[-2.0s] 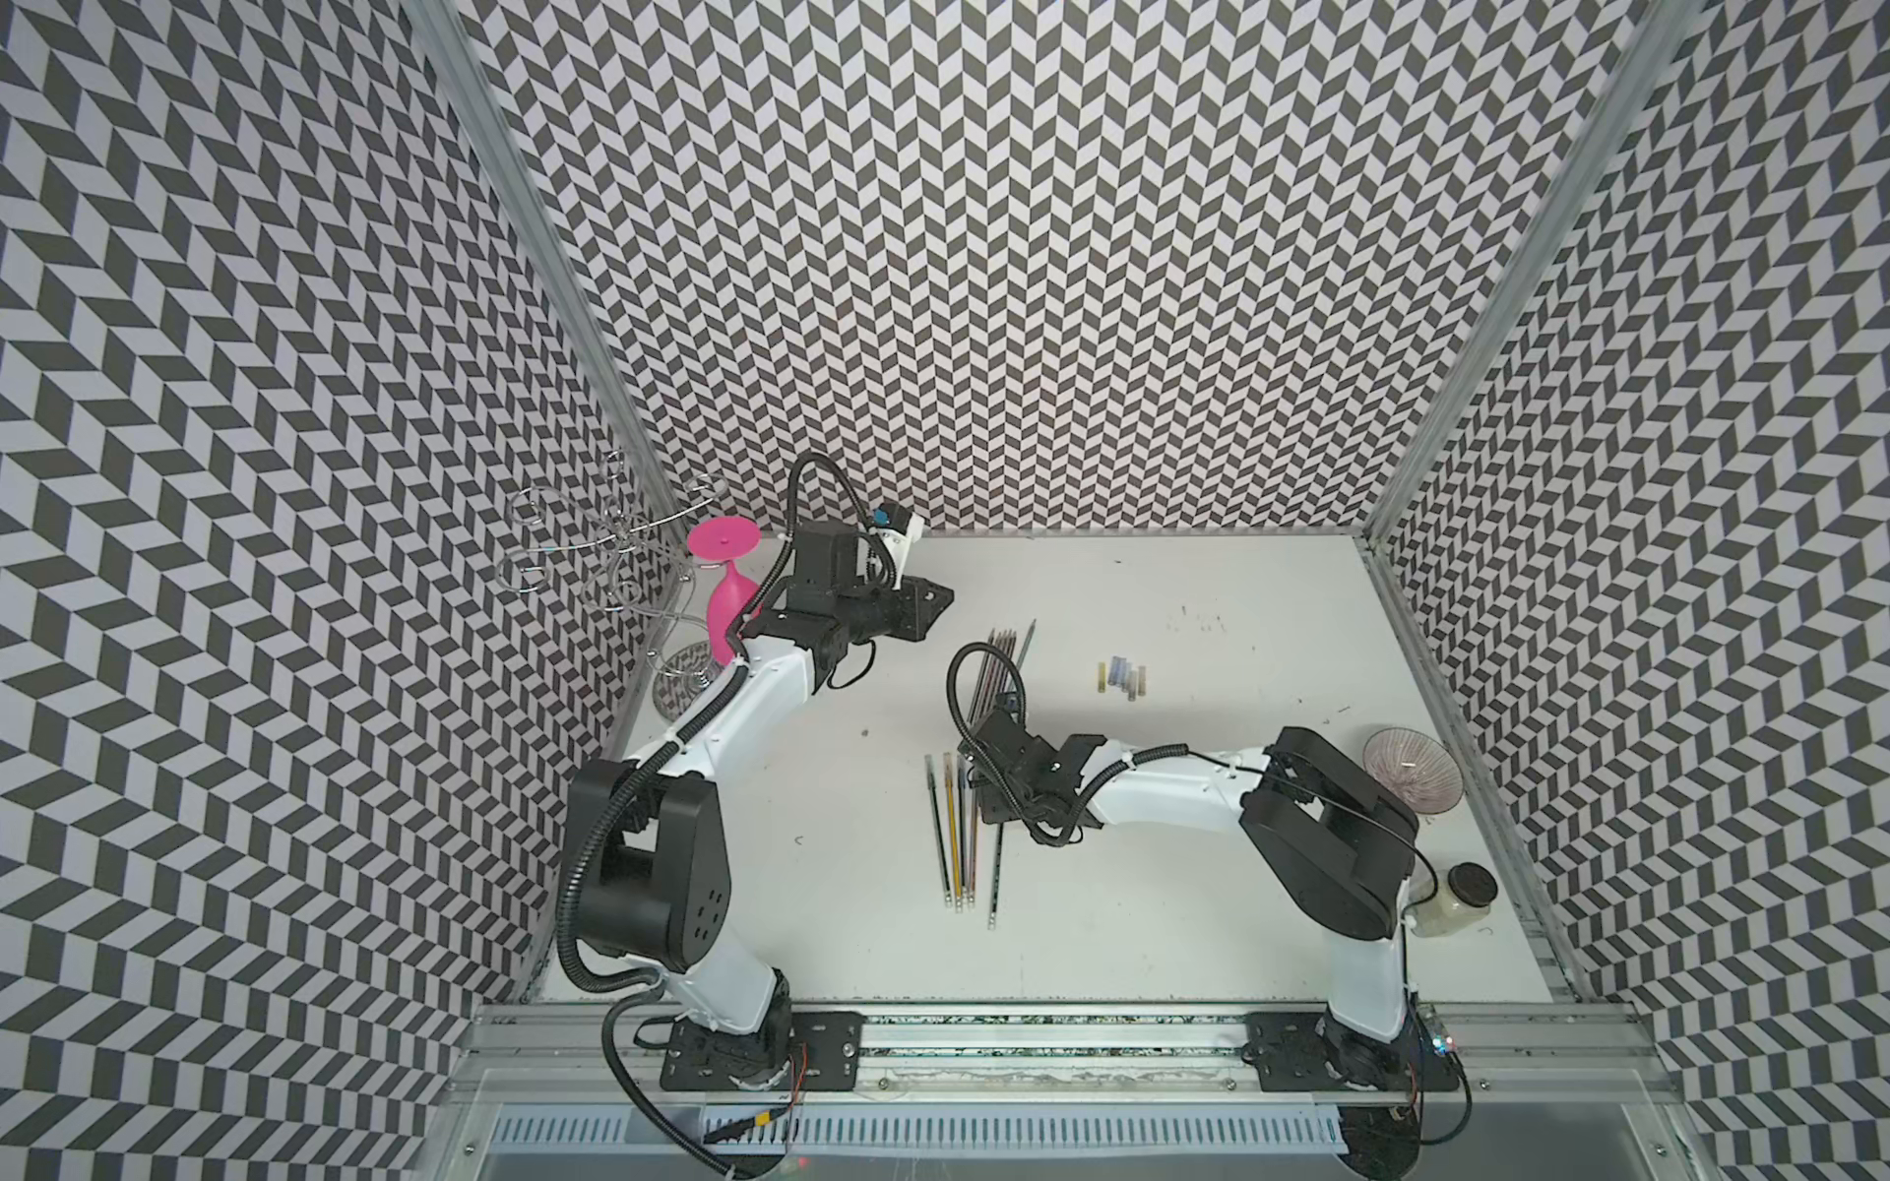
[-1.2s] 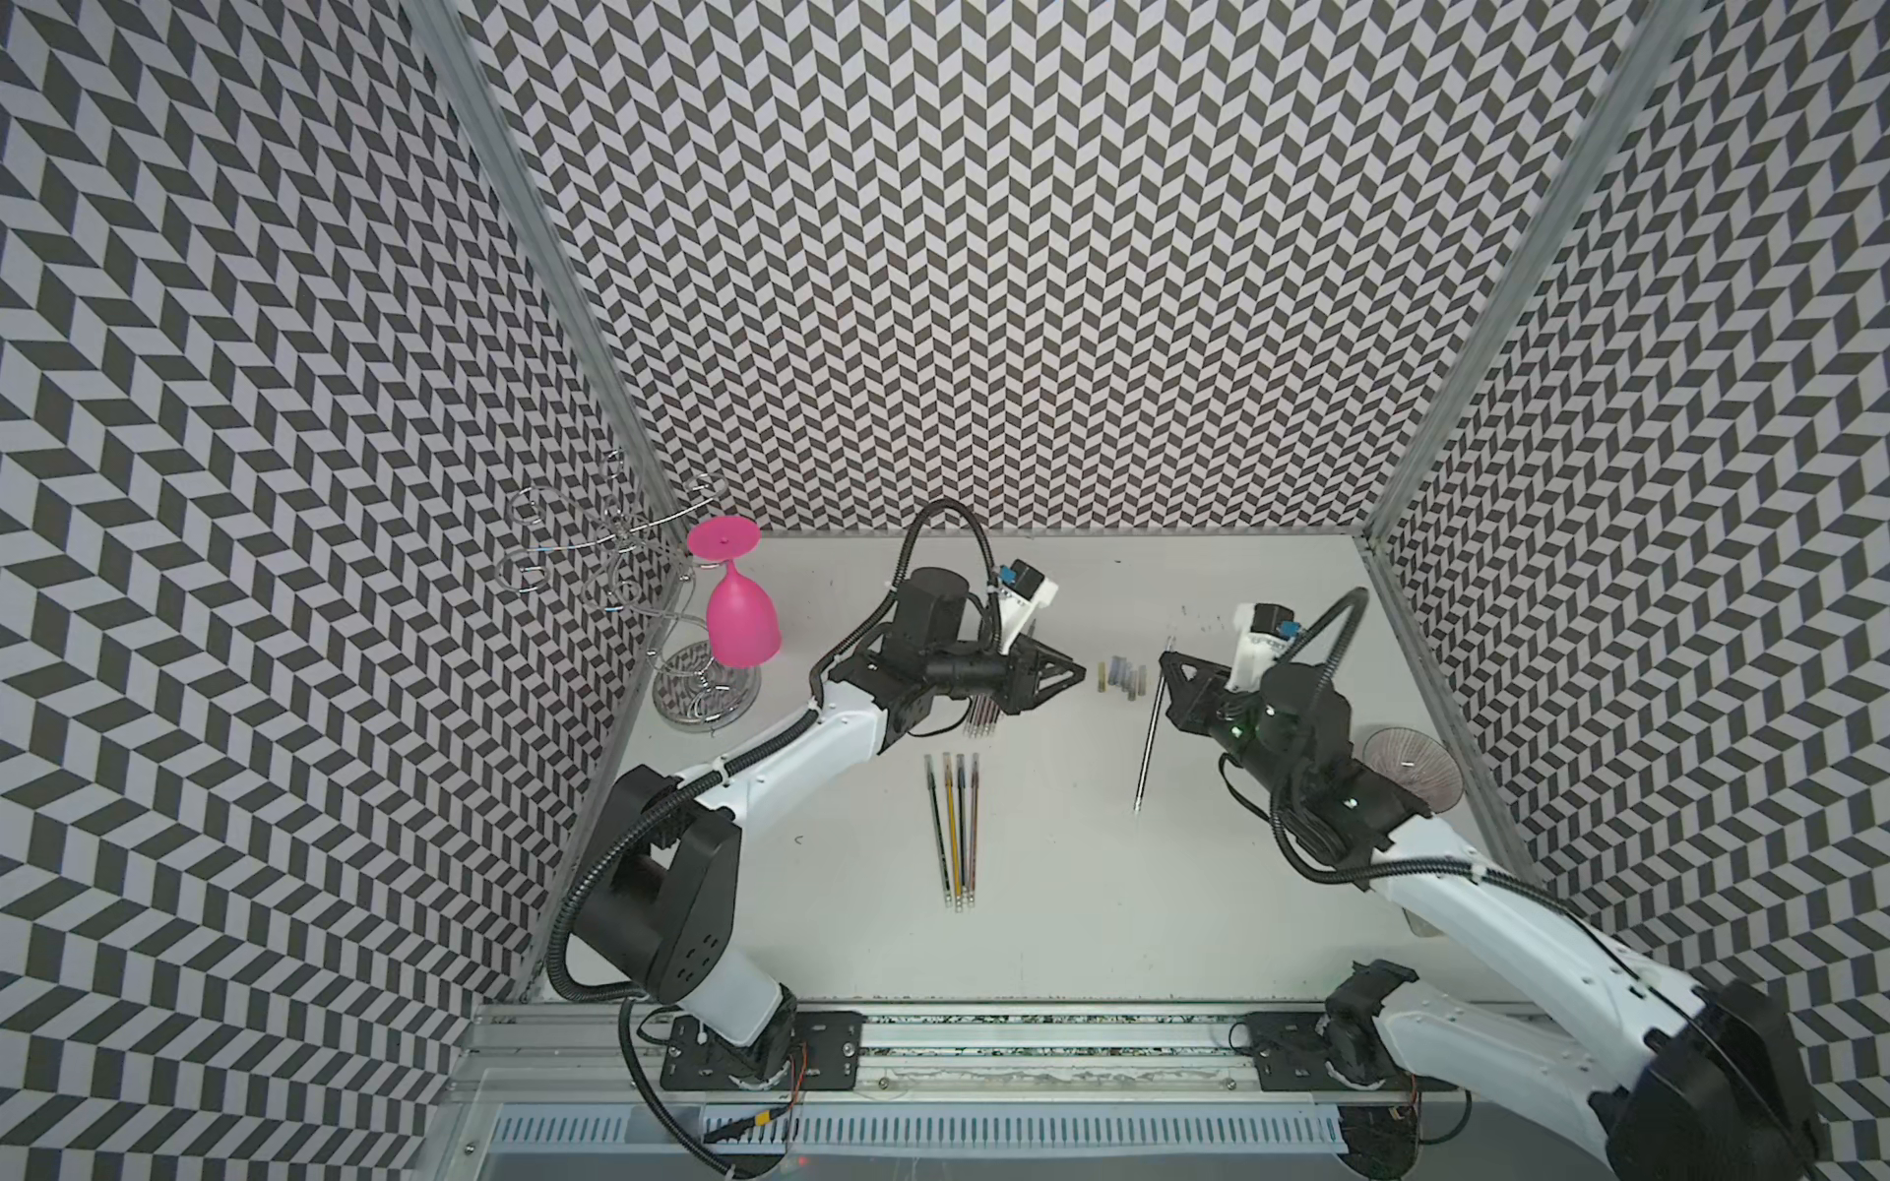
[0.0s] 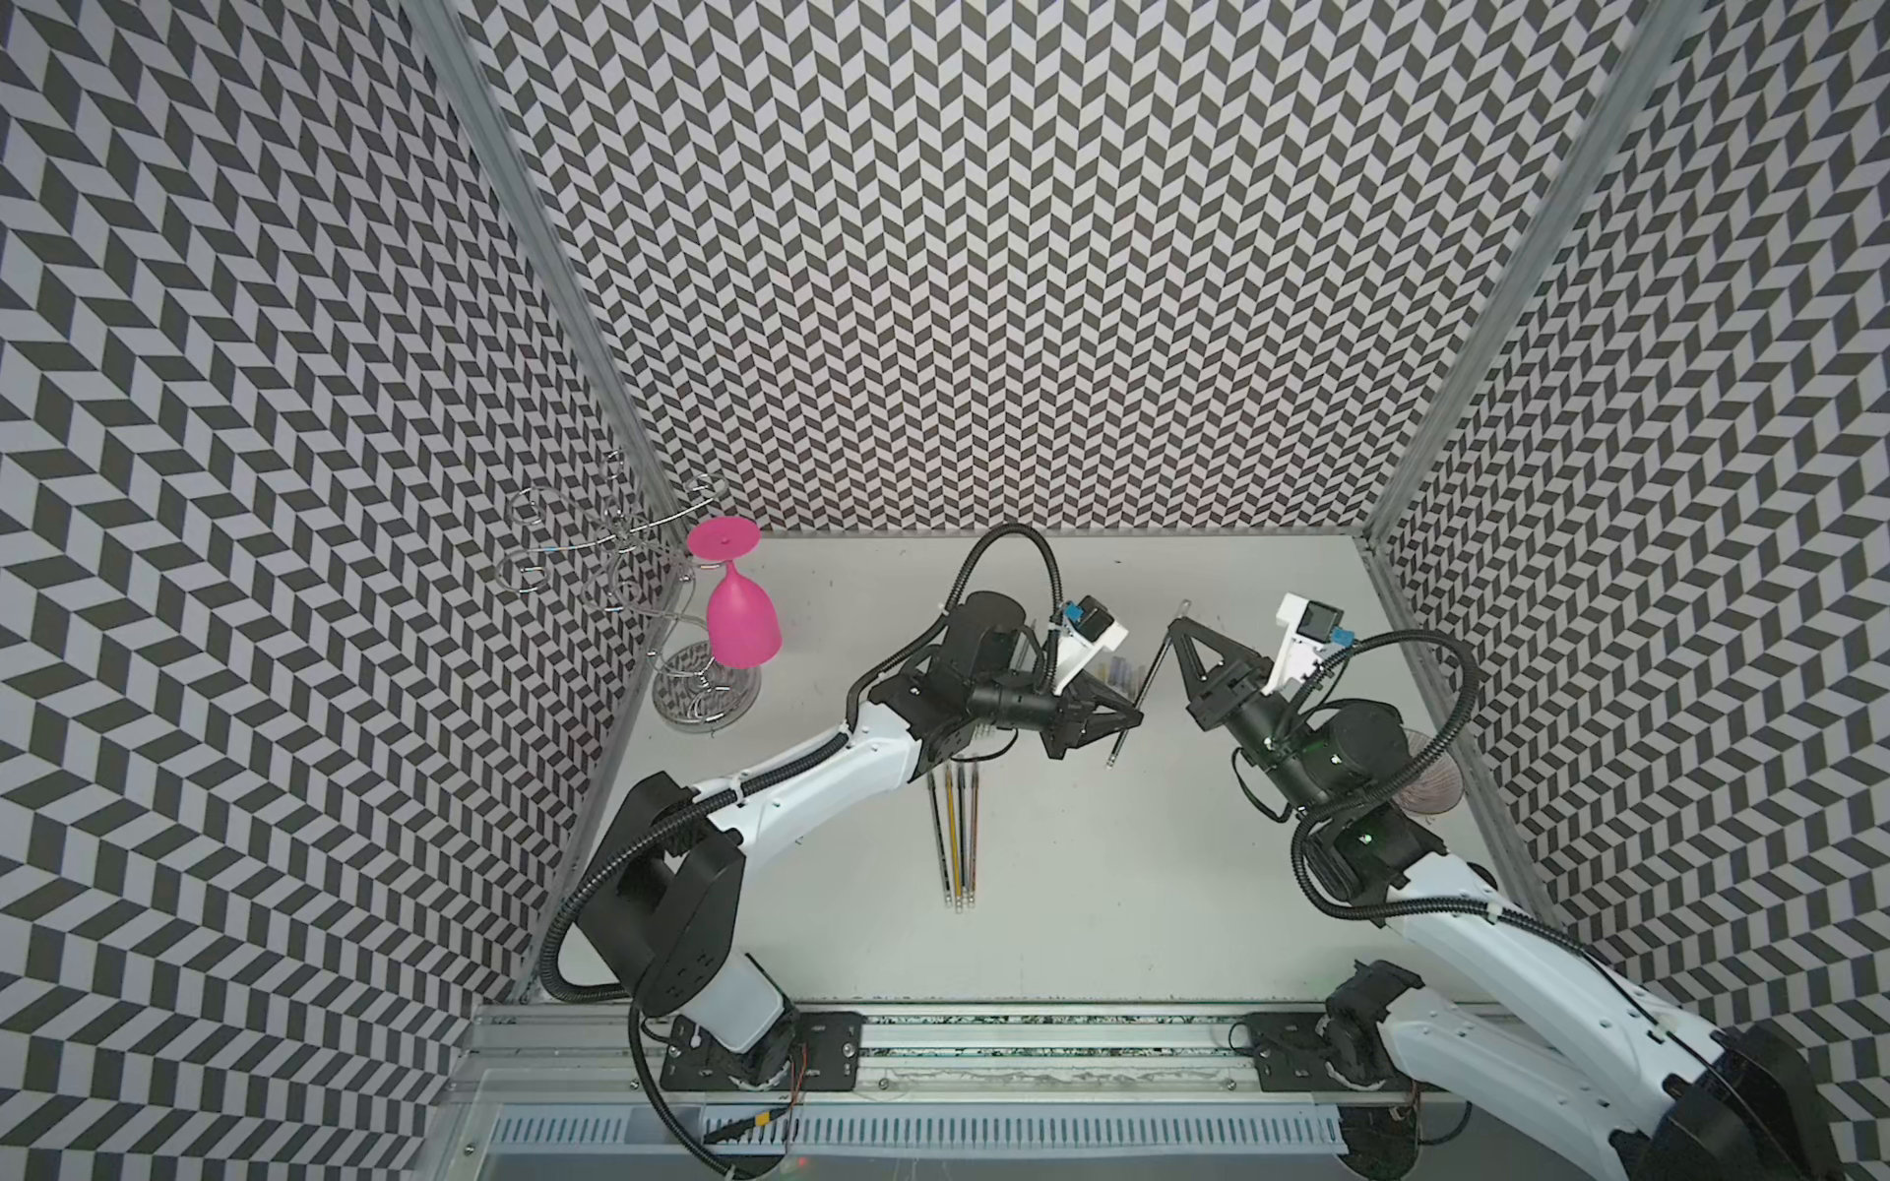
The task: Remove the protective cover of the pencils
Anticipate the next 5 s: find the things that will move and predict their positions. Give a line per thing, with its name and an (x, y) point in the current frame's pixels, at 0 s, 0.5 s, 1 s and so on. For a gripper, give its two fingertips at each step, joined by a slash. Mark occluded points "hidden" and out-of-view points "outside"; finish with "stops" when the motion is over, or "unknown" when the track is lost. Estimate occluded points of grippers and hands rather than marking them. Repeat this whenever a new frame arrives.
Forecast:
dark blue pencil: (1149, 682) (1149, 676) (1093, 620) (1092, 664) (1090, 709) (1090, 735) (1090, 735) (1090, 735) (1090, 735) (1096, 730) (1103, 725)
translucent pencil cap: (1184, 608) (1193, 605) (1134, 558) (1137, 617) (1141, 676) (1143, 712) (1140, 712) (1140, 712) (1140, 712) (1147, 705) (1154, 697)
robot's left gripper: (1136, 710)/(1139, 715) (1135, 708)/(1140, 716) (1082, 658)/(1085, 660) (1064, 753)/(1066, 755) (1065, 765)/(1067, 768) (1065, 765)/(1067, 768) (1066, 766)/(1068, 768) (1067, 765)/(1069, 768) (1067, 764)/(1069, 767) (1073, 758)/(1075, 761) (1081, 752)/(1083, 754)
robot's right gripper: (1172, 624)/(1175, 624) (1180, 619)/(1182, 620) (1191, 602)/(1213, 613) (1139, 724)/(1155, 734) (1143, 717)/(1154, 724) (1140, 716)/(1146, 724) (1135, 713)/(1140, 722) (1132, 707)/(1134, 714) (1131, 705)/(1133, 710) (1141, 698)/(1142, 702) (1152, 695)/(1153, 698)

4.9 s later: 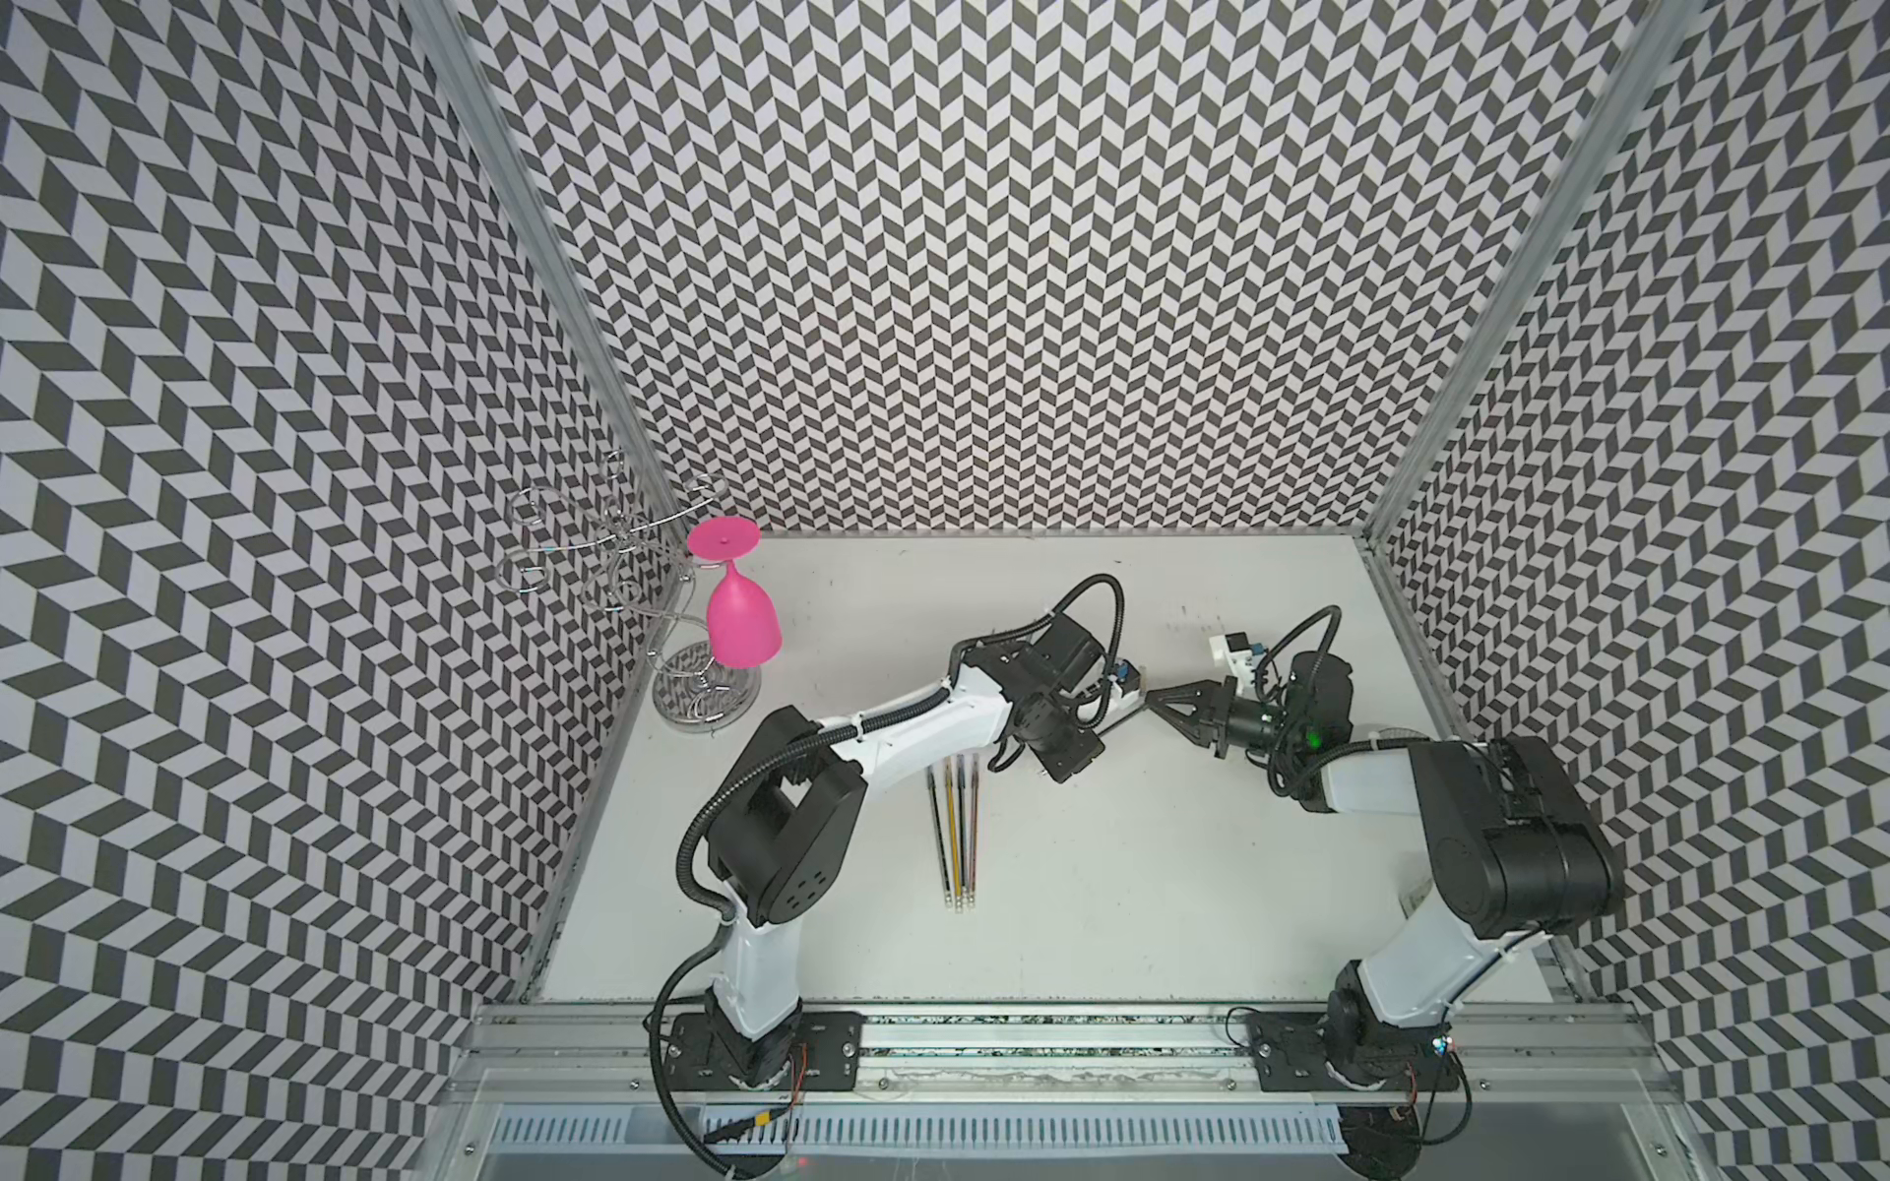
dark blue pencil: (1101, 726) (1110, 717) (1090, 720) (962, 622) (960, 668) (960, 673) (966, 682) stops
translucent pencil cap: (1152, 700) (1163, 688) (1211, 626) (1176, 693) (1182, 685) (1184, 685) (1184, 687) (1177, 697) (1163, 697) (1149, 688) hidden
robot's left gripper: (1081, 753)/(1082, 755) (1090, 741)/(1092, 743) (1066, 746)/(1068, 749) (954, 649)/(956, 649) (957, 689)/(960, 690) (957, 698)/(960, 698) (959, 699)/(966, 700) (970, 693)/(975, 693) (987, 647)/(991, 647) stops
robot's right gripper: (1150, 695)/(1151, 699) (1164, 678)/(1164, 682) (1210, 624)/(1211, 628) (1177, 688)/(1181, 691) (1185, 681)/(1189, 683) (1187, 682)/(1191, 684) (1187, 684)/(1191, 687) (1183, 691)/(1187, 694) (1164, 693)/(1170, 697) (1158, 694)/(1165, 700) (1128, 700)/(1135, 703)

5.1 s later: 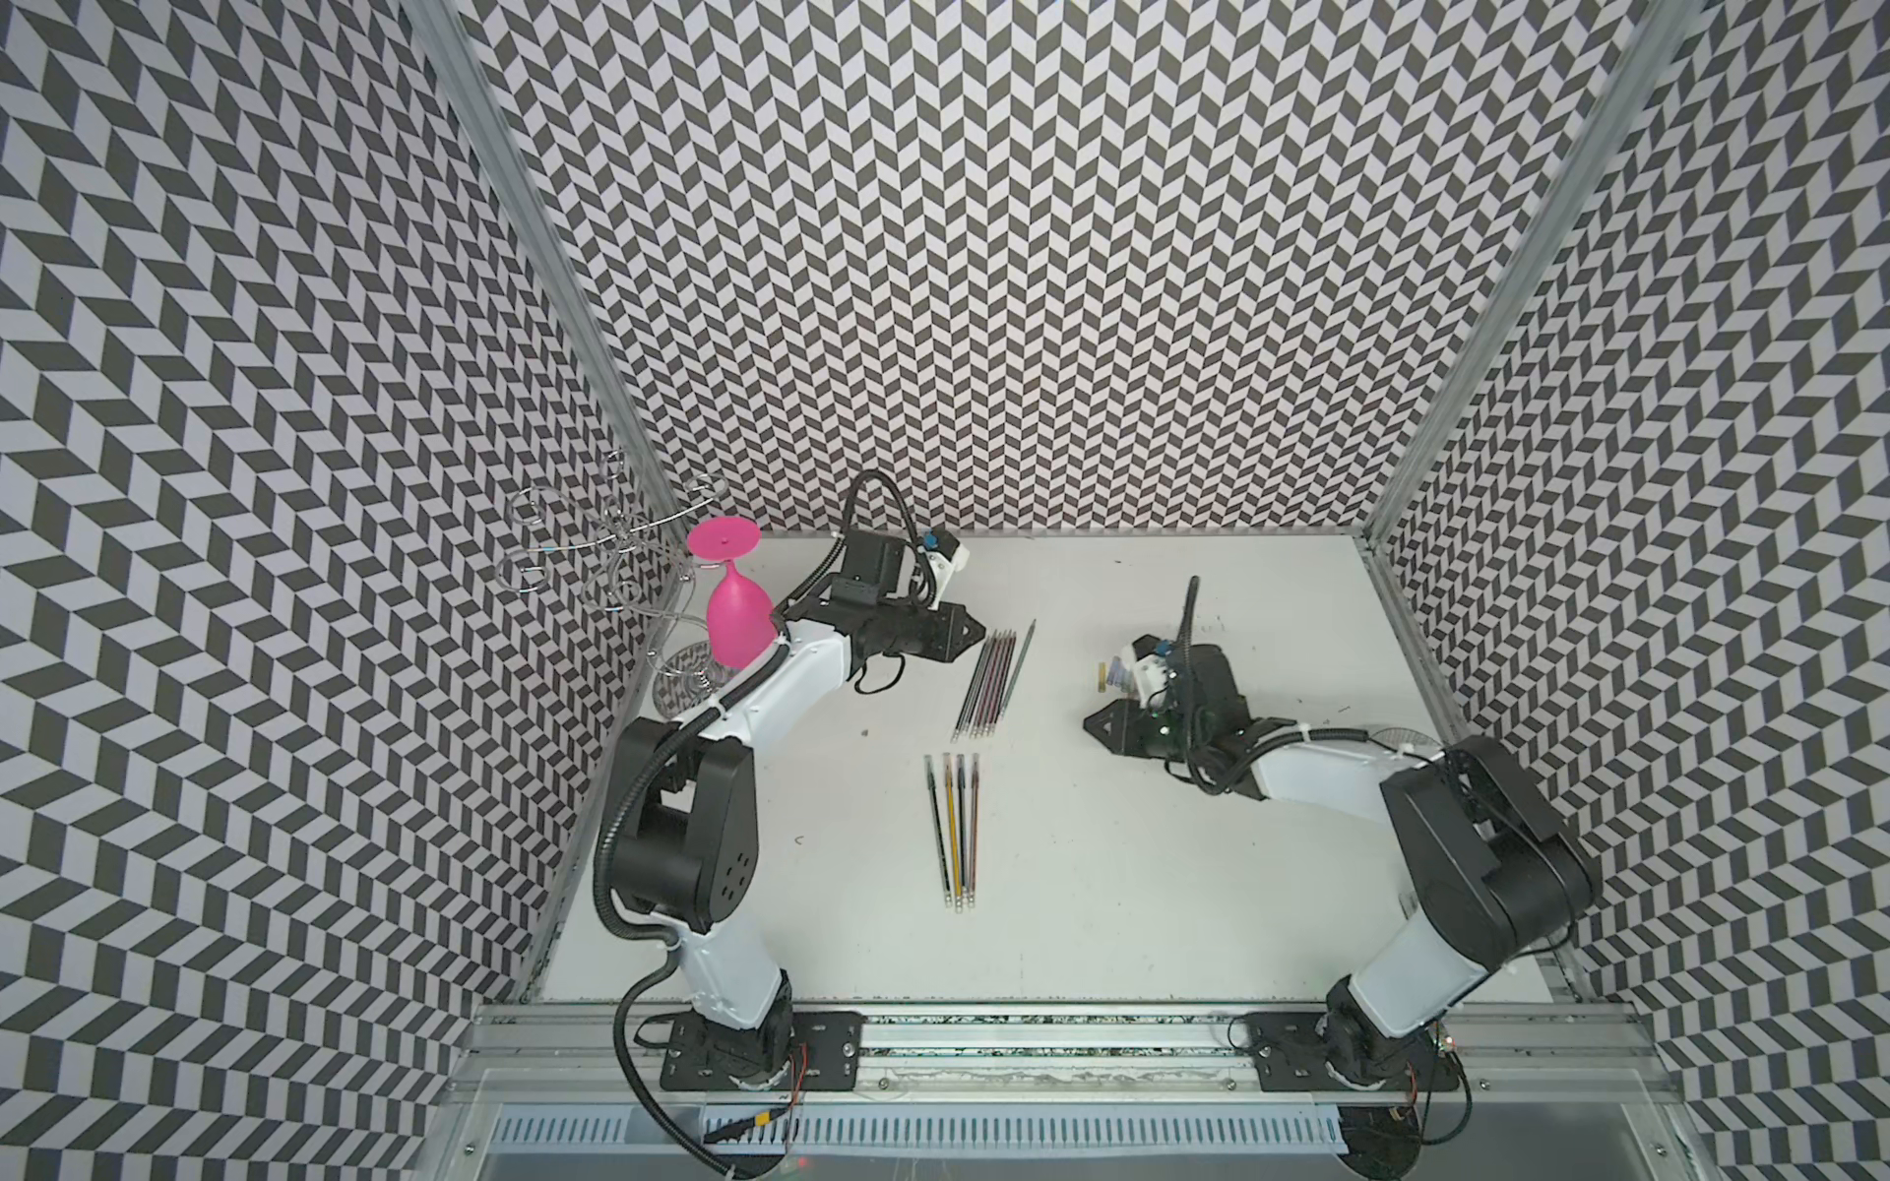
red pencil: (974, 827) (974, 827) (984, 825) (1005, 819) (1113, 756) (1157, 712) (1156, 693) (1149, 685) (1140, 673) (1129, 654) (1062, 578)
translucent pencil cap: (978, 765) hidden hidden hidden (1149, 664) (1168, 633) (1173, 612) (1170, 604) (1163, 592) (1150, 577) (1066, 499)
robot's left gripper: (977, 630)/(983, 631) (952, 599)/(958, 600) (952, 599)/(957, 600) (953, 599)/(959, 600) (969, 609)/(977, 610) (1091, 676)/(1098, 681) (1128, 705)/(1136, 716) (1133, 712)/(1141, 722) (1135, 714)/(1142, 724) (1128, 708)/(1129, 709) (1060, 622)/(1062, 623)
robot's right gripper: (1085, 723)/(1093, 725) (970, 772)/(987, 768) (972, 778)/(990, 774) (986, 774)/(995, 773) (1091, 752)/(1096, 752) (1175, 643)/(1178, 643) (1159, 633)/(1161, 633) (1159, 636)/(1160, 636) (1159, 623)/(1161, 623) (1162, 610)/(1177, 613) (1184, 568)/(1227, 599)

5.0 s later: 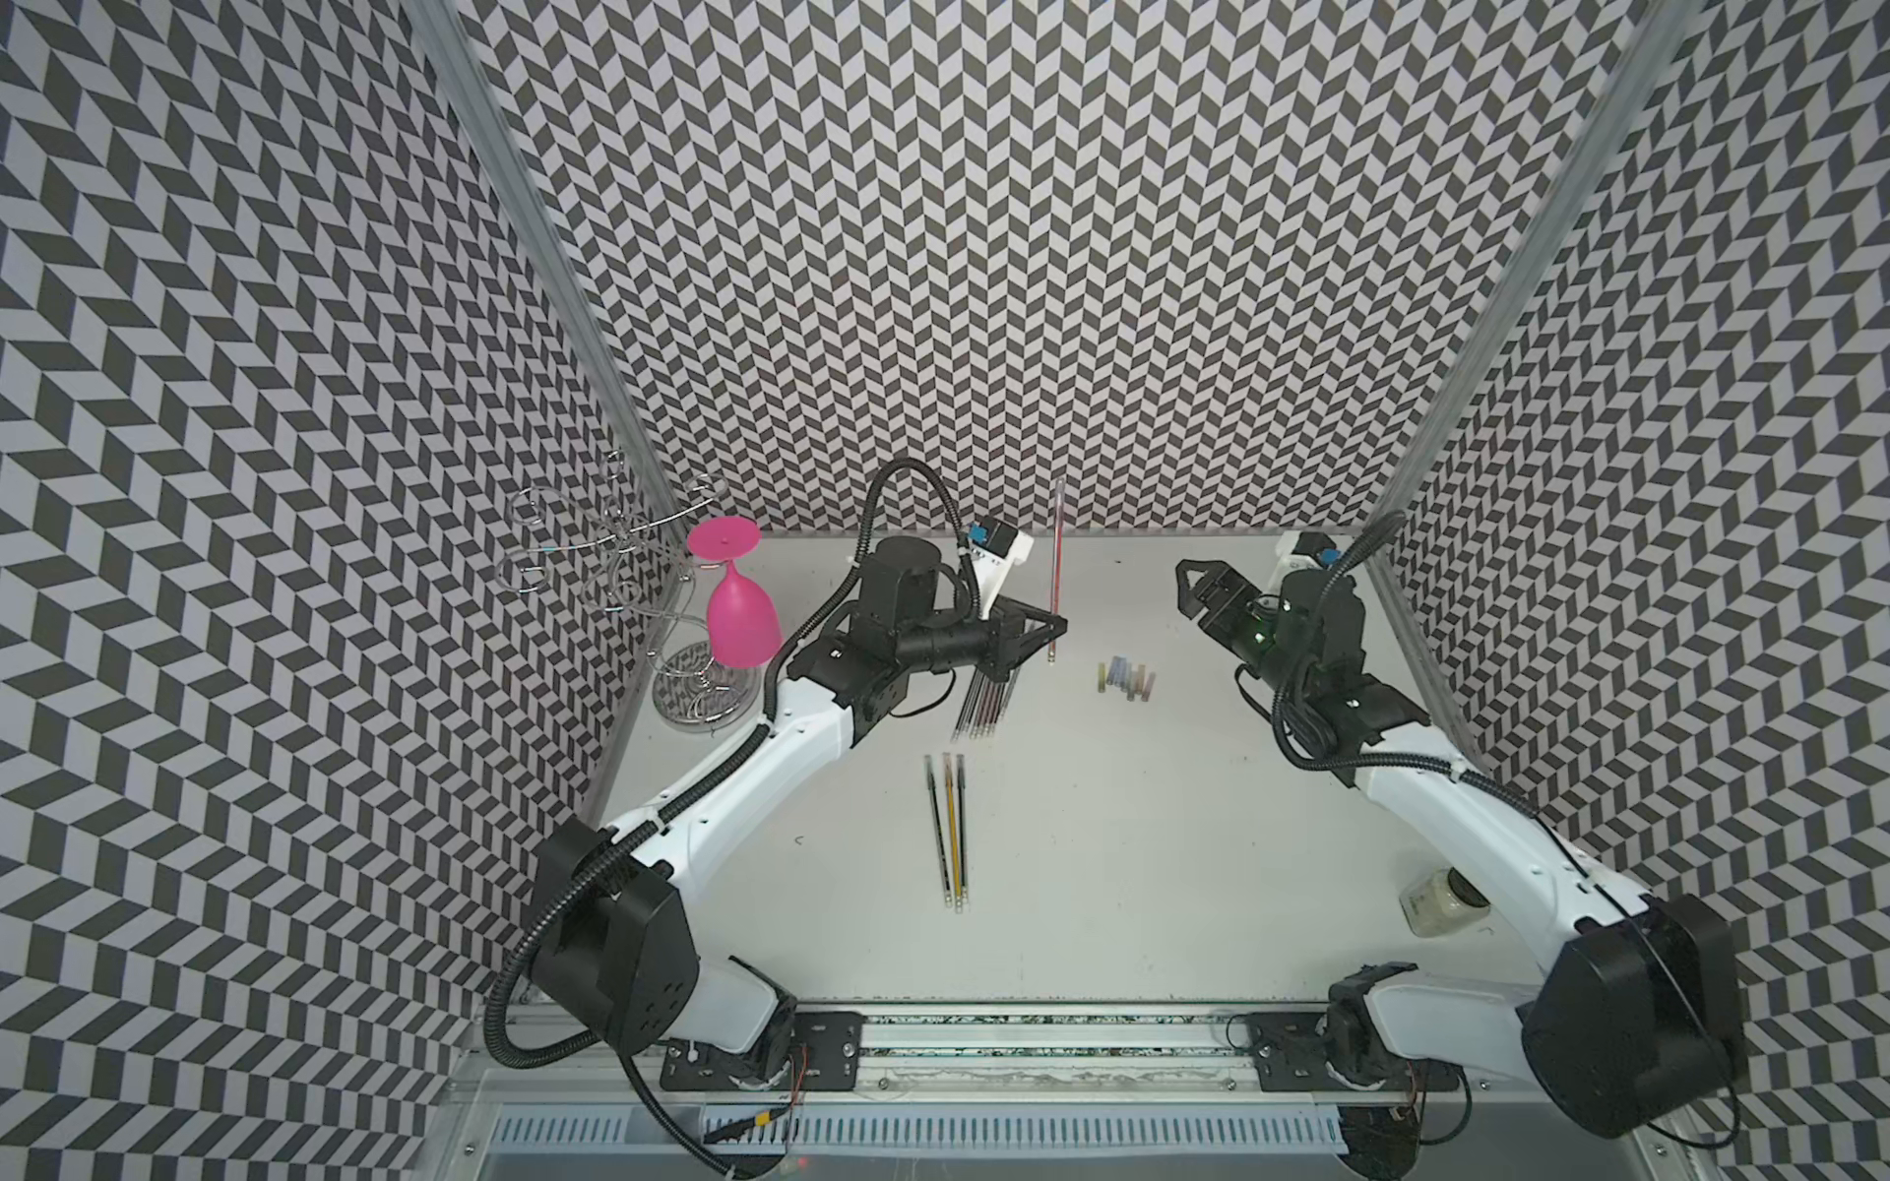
red pencil: (1057, 573) (1021, 558) (1019, 557) (1018, 552) (1030, 554) (1102, 647) (1068, 749) (1060, 794) stops
translucent pencil cap: (1060, 493) (1019, 481) (1015, 480) (1015, 475) (1030, 475) (1126, 573) (1101, 687) (1098, 738) stops
robot's left gripper: (1059, 621)/(1061, 622) (1032, 617)/(1034, 617) (1032, 615)/(1033, 616) (1023, 608)/(1025, 608) (997, 611)/(999, 611) (1099, 701)/(1101, 702) (1056, 818)/(1058, 820) (1037, 839)/(1039, 840) stops
robot's right gripper: (1180, 565)/(1222, 599) (1132, 560)/(1169, 602) (1123, 548)/(1156, 590) (1191, 592)/(1238, 627) (1132, 687)/(1173, 703) (1148, 706)/(1189, 708) (1149, 763)/(1193, 757) (1130, 771)/(1142, 774) (1110, 770)/(1118, 775) (1090, 735)/(1095, 739) (1082, 740)/(1084, 741)

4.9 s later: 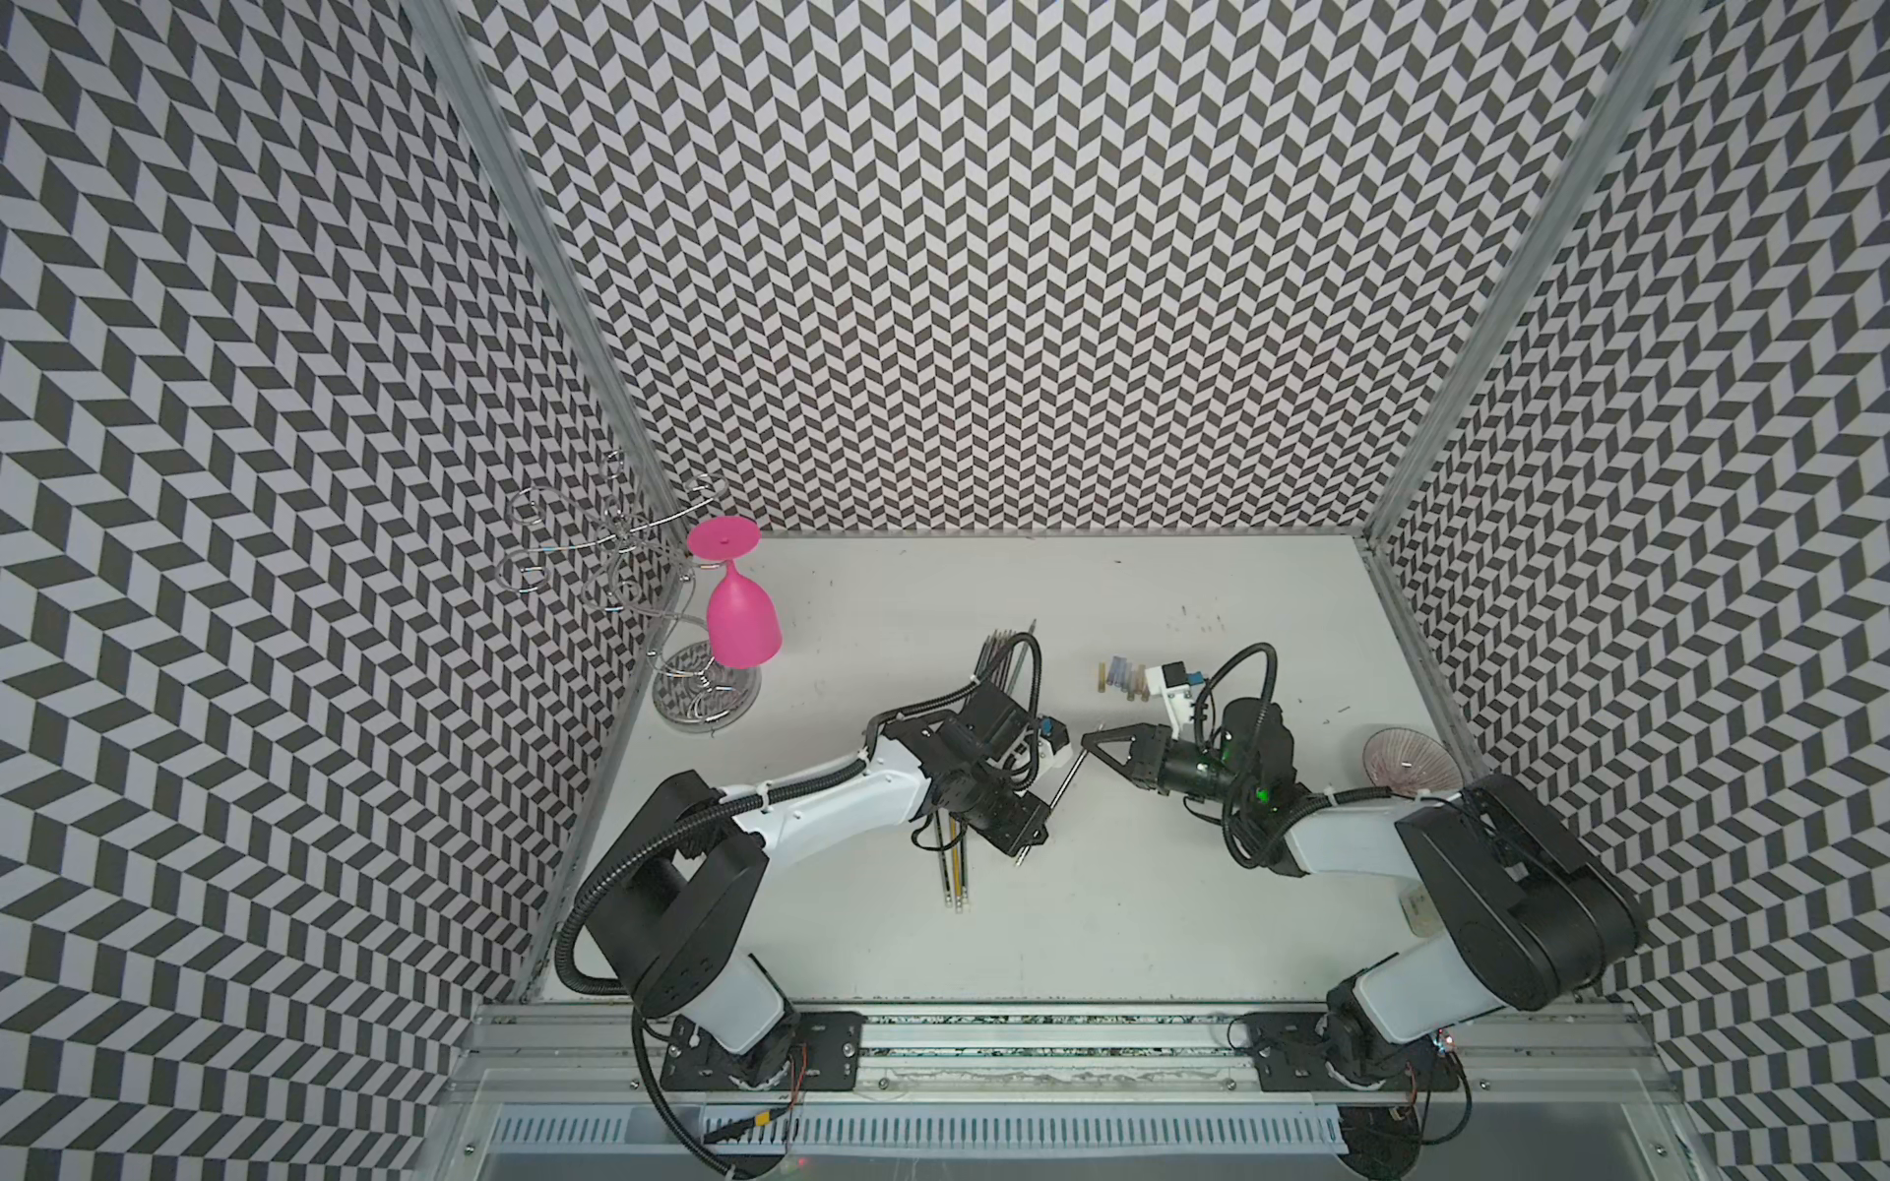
red pencil: (1057, 794) (1063, 785) (1069, 781) (1075, 777) (1065, 806) (1063, 810) (1062, 806) (1047, 767) (987, 632) (953, 631) (952, 665)
translucent pencil cap: (1090, 741) (1099, 735) (1109, 729) (1119, 723) (1144, 674) (1161, 681) stops
robot's left gripper: (1040, 837)/(1042, 839) (1046, 828)/(1048, 830) (1053, 816)/(1055, 818) (1062, 811)/(1064, 813) (1046, 847)/(1048, 849) (1042, 848)/(1045, 849) (1042, 847)/(1045, 849) (1035, 822)/(1036, 823) (996, 649)/(998, 650) (947, 667)/(950, 667) (952, 696)/(956, 696)
robot's right gripper: (1082, 741)/(1084, 742) (1094, 729)/(1096, 731) (1108, 721)/(1110, 723) (1120, 715)/(1121, 718) (1147, 672)/(1149, 675) (1165, 668)/(1168, 670) (1163, 692)/(1169, 697) (1161, 689)/(1172, 697) (1178, 703)/(1189, 708) (1181, 730)/(1193, 736) (1182, 727)/(1194, 732)

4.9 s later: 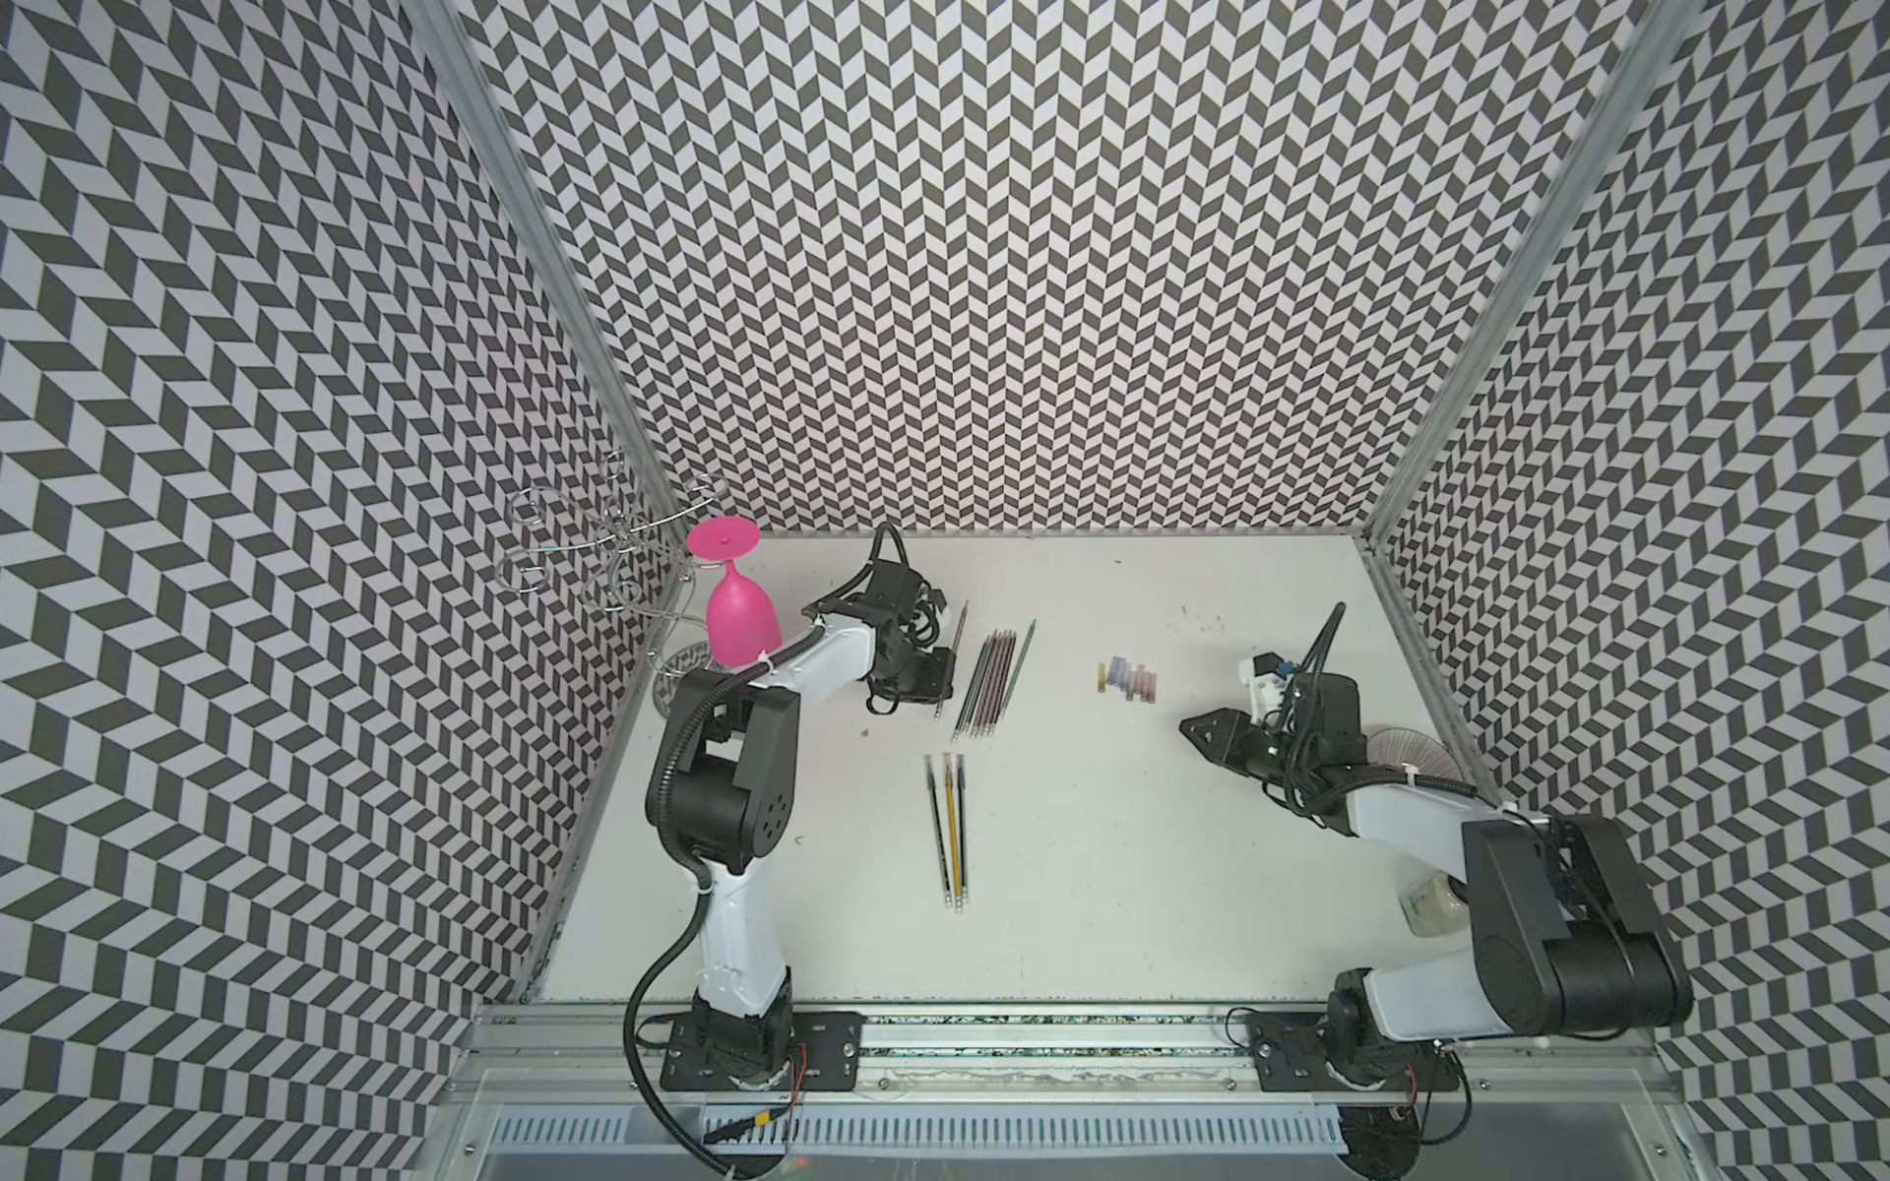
robot's left gripper: (947, 693)/(951, 693) (955, 715)/(959, 716) (961, 700)/(963, 700) (958, 703)/(964, 703) (956, 710)/(959, 710) (952, 696)/(955, 696) (945, 706)/(952, 706) (957, 700)/(962, 700) (966, 608)/(972, 611) (962, 603)/(970, 607) (950, 591)/(959, 595)
robot's right gripper: (1181, 725)/(1193, 730) (1192, 711)/(1205, 715) (1213, 695)/(1228, 698) (1231, 700)/(1249, 704) (1228, 702)/(1246, 705) (1228, 702)/(1246, 705) (1227, 702)/(1244, 706) (1223, 703)/(1241, 707) (1061, 787)/(1078, 783) (963, 780)/(981, 776) (959, 773)/(976, 771)

